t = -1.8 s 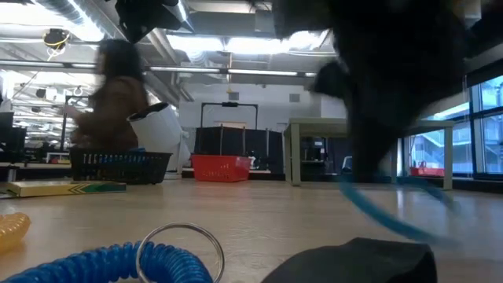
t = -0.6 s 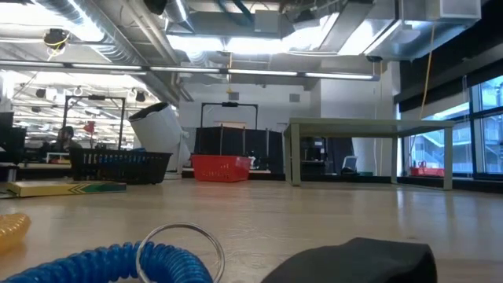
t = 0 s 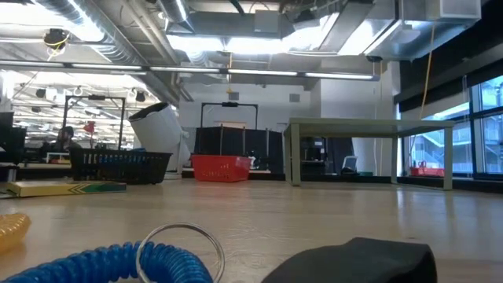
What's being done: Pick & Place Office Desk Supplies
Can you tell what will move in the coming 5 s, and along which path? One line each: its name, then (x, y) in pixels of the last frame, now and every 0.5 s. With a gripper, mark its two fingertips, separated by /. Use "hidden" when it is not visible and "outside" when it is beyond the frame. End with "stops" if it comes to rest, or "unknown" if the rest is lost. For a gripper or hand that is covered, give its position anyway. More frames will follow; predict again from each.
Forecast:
blue silicone wristband: (231, 2) (231, 2) hidden (174, 69) (117, 140) (107, 156) (109, 160) stops
orange silicone wristband: hidden hidden hidden hidden hidden hidden hidden hidden hidden (427, 154) (288, 55)
robot's left gripper: outside (213, 5)/outside outside (177, 78)/(177, 78) (116, 145)/(116, 145) (107, 151)/(107, 152) (117, 120)/(117, 122) (138, 88)/(139, 87) (137, 88)/(138, 87) (160, 74)/(161, 69) outside
robot's right gripper: outside outside outside outside (404, 33)/(378, 64) outside outside outside outside (373, 112)/(372, 112) (253, 34)/(253, 34)

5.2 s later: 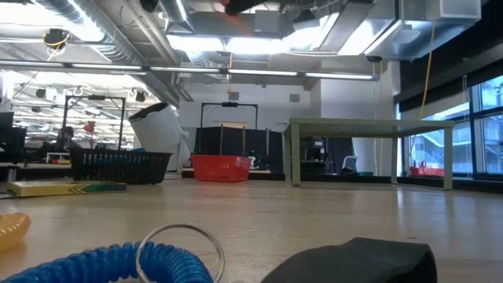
orange silicone wristband: (232, 15) (234, 25) (227, 30) (217, 31) (176, 65) (134, 117) (119, 146) (118, 160) stops
robot's left gripper: outside (213, 27)/(220, 6) (222, 42)/(226, 35) (220, 30)/(220, 30) (167, 63)/(167, 63) (128, 117)/(128, 117) (112, 132)/(114, 134) (129, 103)/(134, 106) (138, 93)/(144, 94) (146, 92)/(153, 90) (149, 86)/(154, 84)
robot's right gripper: (230, 14)/(230, 14) (225, 15)/(225, 15) (223, 14)/(223, 13) (226, 33)/(228, 32) (296, 6)/(294, 18) (458, 49)/(440, 62) outside outside outside outside outside

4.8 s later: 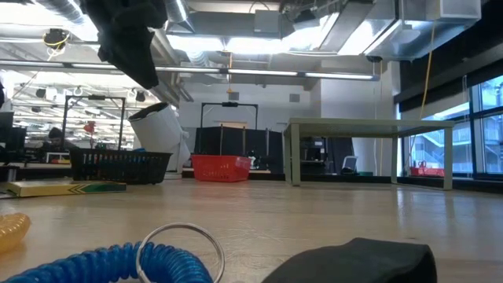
orange silicone wristband: hidden (476, 138) (360, 83) (272, 33) (263, 28) (256, 30) (204, 56) (152, 82) (106, 117) (96, 152) (96, 158)
robot's left gripper: (150, 88)/(156, 86) (167, 66)/(171, 59) (194, 45)/(189, 28) (237, 39)/(243, 16) (254, 33)/(265, 9) (260, 23)/(260, 22) (243, 39)/(243, 38) (165, 69)/(165, 69) (114, 123)/(114, 123) (110, 127)/(111, 129) (126, 109)/(130, 110)
robot's right gripper: outside outside (342, 75)/(342, 76) (272, 30)/(272, 30) (264, 18)/(264, 18) (264, 17)/(264, 17) (267, 2)/(268, 12) outside/(321, 26) outside outside outside

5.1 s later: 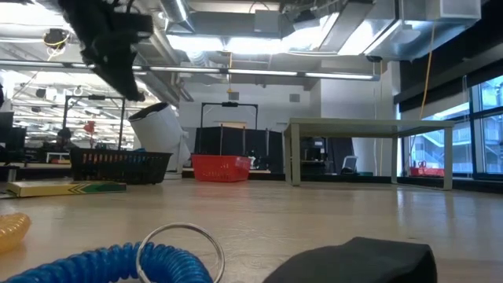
wide orange strap: hidden hidden hidden hidden (450, 96) (293, 39) (238, 11) (239, 8) (243, 9) (205, 60) (161, 105)
robot's left gripper: (132, 101)/(136, 102) (143, 89)/(148, 88) (143, 89)/(147, 88) (143, 88)/(147, 87) (168, 70)/(170, 64) (186, 61)/(182, 43) (242, 26)/outside (249, 36)/(254, 24) (253, 26)/(253, 26) (209, 82)/(209, 82) (135, 126)/(135, 126)
robot's right gripper: outside outside outside outside outside (259, 12)/(259, 13) outside outside outside/(243, 10) (261, 3)/(262, 29) (266, 14)/(267, 38)

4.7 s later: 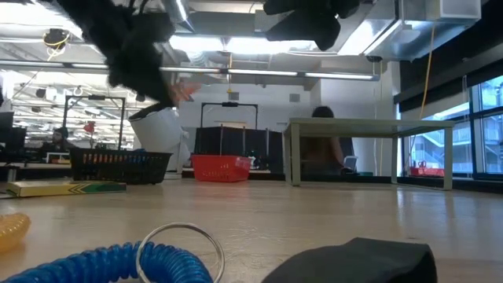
wide orange strap: (179, 92) (149, 113) (129, 130) (125, 140) (120, 151) stops
yellow and green crayon box: (66, 188) (66, 188) (66, 188) (66, 188) (66, 188) (83, 188) (104, 189) (126, 189) (157, 191) (157, 191) (166, 191)
robot's left gripper: (175, 105)/(175, 105) (130, 128)/(130, 128) (123, 132)/(123, 132) (109, 138)/(115, 140) (108, 121)/(113, 118) (57, 144)/(51, 145) (57, 174)/(51, 178) (127, 185)/(125, 186) (169, 135)/(166, 129) (107, 173)/(87, 176) (121, 197)/(102, 204)
robot's right gripper: (265, 12)/(266, 38) (266, 14)/(267, 38) (266, 14)/(267, 38) (267, 15)/(267, 38) (271, 23)/(272, 45) (272, 30)/(273, 53) (271, 102)/(276, 118) (269, 106)/(276, 123) (265, 136)/(273, 145) (232, 195)/(243, 193) (224, 189)/(235, 187)

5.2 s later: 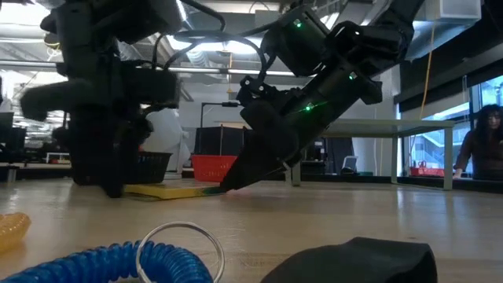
yellow and green crayon box: (172, 190) (176, 190) (181, 189) (169, 165) (132, 105) hidden hidden hidden hidden hidden hidden
robot's left gripper: (137, 194)/(122, 200) (167, 185)/(164, 187) (152, 190)/(152, 190) (148, 167)/(148, 167) (96, 99)/(96, 99) outside outside outside outside (59, 60)/(20, 26) (58, 180)/outside
robot's right gripper: (222, 188)/(233, 187) (222, 190)/(231, 189) (221, 189)/(230, 189) (246, 174)/(252, 174) (261, 83)/(263, 97) (269, 73)/(268, 91) (270, 73)/(269, 90) (270, 72)/(269, 90) (273, 67)/(272, 89) (295, 47)/(286, 77) (313, 32)/(298, 69)

